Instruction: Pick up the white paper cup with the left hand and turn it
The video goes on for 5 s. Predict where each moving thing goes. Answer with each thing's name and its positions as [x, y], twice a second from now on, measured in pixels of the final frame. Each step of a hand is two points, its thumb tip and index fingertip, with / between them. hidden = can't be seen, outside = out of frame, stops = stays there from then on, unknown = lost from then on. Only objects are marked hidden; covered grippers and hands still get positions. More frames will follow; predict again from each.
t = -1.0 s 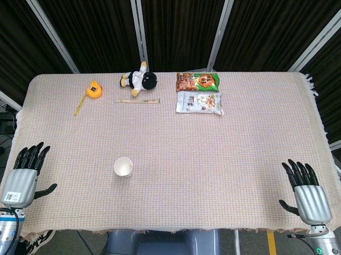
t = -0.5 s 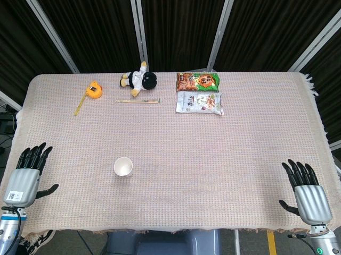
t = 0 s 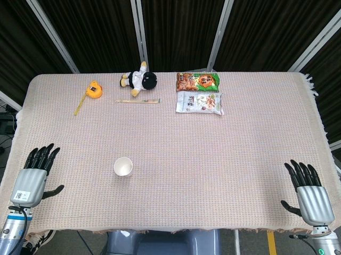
white paper cup: [123, 167] [123, 167] [123, 167] [123, 167] [126, 168] [137, 168] [127, 169] [122, 166] [122, 166] [123, 167] [133, 168]
left robot hand: [63, 186]/[59, 148] [86, 185]/[88, 148] [113, 182]/[121, 147] [124, 178]/[131, 152] [124, 174]/[127, 158] [136, 176]/[139, 159] [123, 176]/[125, 161] [116, 177]/[120, 148] [124, 176]/[129, 155] [127, 176]/[131, 160] [137, 175]/[139, 161]

